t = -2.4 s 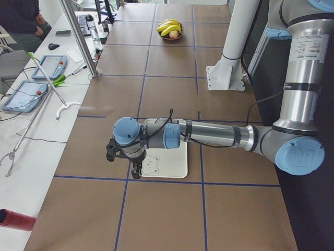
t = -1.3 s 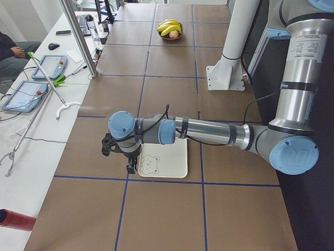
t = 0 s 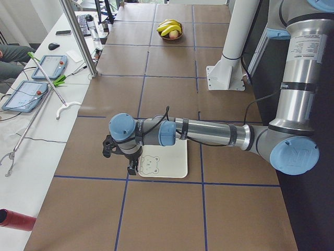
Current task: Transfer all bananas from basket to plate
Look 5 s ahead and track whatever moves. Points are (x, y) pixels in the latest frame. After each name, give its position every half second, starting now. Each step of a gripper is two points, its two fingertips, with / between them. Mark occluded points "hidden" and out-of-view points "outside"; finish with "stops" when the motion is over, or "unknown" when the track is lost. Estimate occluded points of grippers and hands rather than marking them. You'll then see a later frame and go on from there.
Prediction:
bright yellow banana: (172, 29) (172, 29) (172, 29) (172, 29) (172, 29) (172, 29) (171, 29) (167, 30) (162, 32) (160, 35) (166, 43)
robot's left gripper: (137, 171)/(140, 152) (136, 170)/(139, 151) (135, 169)/(138, 151) (135, 169)/(138, 150) (135, 169)/(138, 150) (135, 169)/(138, 150) (134, 168)/(137, 149) (131, 162)/(134, 144) (129, 137)/(131, 121) (135, 103)/(133, 88) (143, 77)/(139, 63)
robot's right gripper: (168, 2)/outside (171, 16)/(169, 13) (174, 23)/(172, 20) (176, 27)/(174, 24) (176, 29)/(174, 26) (177, 29)/(175, 26) (176, 28)/(175, 27) (174, 24)/(173, 22) (165, 25)/(165, 25) (165, 36)/(166, 37) (175, 48)/(175, 48)

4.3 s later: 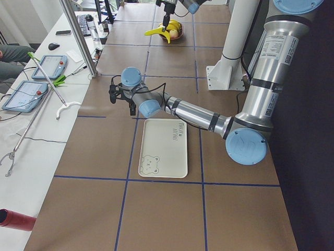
bright yellow banana: (159, 33) (164, 40) (169, 48) (172, 51) (172, 52) (173, 52) (168, 56) (162, 69) (157, 101) (157, 128) (161, 151)
robot's left gripper: (133, 114)/(132, 99) (140, 86)/(137, 71) (152, 64)/(148, 51) (162, 57)/(157, 44) (168, 57)/(164, 44) (167, 54)/(166, 49) (166, 55)/(165, 50) (155, 66)/(153, 62) (149, 101)/(148, 97) (156, 140)/(156, 136) (157, 154)/(157, 149)
robot's right gripper: (163, 32)/(164, 32) (172, 45)/(172, 45) (176, 50)/(176, 50) (176, 51)/(176, 51) (176, 50)/(176, 51) (176, 50)/(176, 51) (177, 47)/(177, 48) (178, 43)/(178, 44) (174, 38)/(175, 36) (171, 32)/(171, 29) (170, 31)/(170, 28)

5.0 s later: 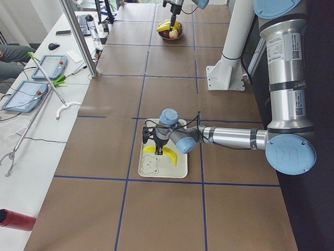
bright yellow banana: (161, 153) (160, 159) stops
robot's left gripper: (157, 154)/(157, 149) (155, 157)/(155, 145) (154, 146)/(154, 132) (149, 128)/(147, 115) (148, 125)/(146, 111) stops
robot's right gripper: (170, 31)/(170, 28) (170, 31)/(170, 28) (170, 26)/(170, 22) (175, 19)/(173, 14) (177, 20)/(176, 16) (177, 22)/(176, 19) (176, 24)/(175, 21) stops

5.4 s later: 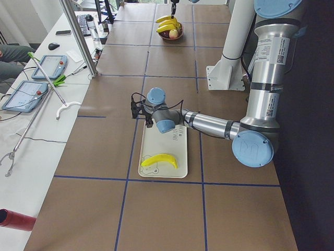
golden yellow banana: (167, 19) (161, 16) (157, 20) (156, 29) (161, 39) (162, 42) (163, 42) (163, 42) (156, 52) (153, 86) (151, 110)
robot's left gripper: (147, 125)/(145, 111) (147, 122)/(145, 108) (145, 97)/(141, 84) (151, 67)/(146, 54) (154, 55)/(149, 42) (157, 49)/(151, 36) (159, 46)/(155, 35) (158, 44)/(156, 40) (153, 50)/(151, 45) (144, 83)/(143, 78) (149, 124)/(148, 119)
robot's right gripper: (172, 19)/(172, 17) (169, 10)/(168, 9) (160, 20)/(161, 19) (162, 29)/(162, 29) (167, 39)/(167, 40) (168, 42)/(168, 42) (168, 41)/(168, 42) (169, 40)/(169, 41) (170, 36)/(170, 38) (169, 34)/(169, 35) (166, 31)/(167, 30)

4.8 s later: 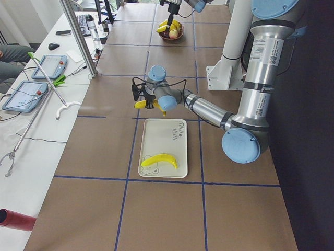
golden yellow banana: (151, 105) (152, 114) (153, 123) (153, 132) stops
yellow banana: (169, 24) (169, 24) (169, 24) (169, 24) (169, 24) (169, 24) (169, 24) (169, 24) (169, 23) (167, 22) (162, 17)
robot's left gripper: (147, 106)/(146, 101) (150, 134)/(149, 130) (149, 148)/(147, 138) (150, 141)/(149, 128) (152, 125)/(151, 111) (150, 115)/(147, 101) (149, 112)/(146, 99) stops
robot's right gripper: (167, 31)/(167, 31) (166, 31)/(166, 29) (167, 28)/(166, 26) (167, 23)/(166, 19) (171, 16)/(169, 12) (174, 18)/(172, 13) (175, 21)/(174, 16) (176, 23)/(174, 18) (176, 24)/(175, 20) (174, 22)/(174, 20) (171, 13)/(171, 11)

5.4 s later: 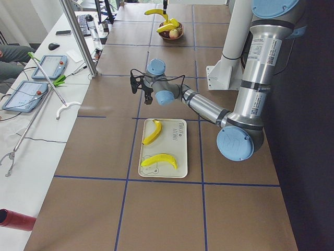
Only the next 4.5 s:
yellow banana: (158, 13) (161, 26) (165, 38) (167, 45) (168, 45) (167, 47) (165, 50) (163, 69) (162, 100) (166, 131)
robot's left gripper: (146, 102)/(143, 89) (150, 79)/(146, 65) (155, 62)/(151, 49) (160, 54)/(155, 41) (161, 51)/(157, 39) (160, 49)/(158, 42) (159, 49)/(158, 44) (152, 67)/(151, 63) (154, 104)/(153, 100) (159, 133)/(158, 129)
robot's right gripper: (165, 15)/(165, 14) (165, 33)/(165, 33) (172, 47)/(172, 46) (174, 49)/(174, 48) (175, 49)/(174, 48) (175, 48)/(175, 48) (176, 45)/(175, 44) (174, 34)/(173, 33) (169, 24)/(169, 23) (169, 22)/(169, 19)

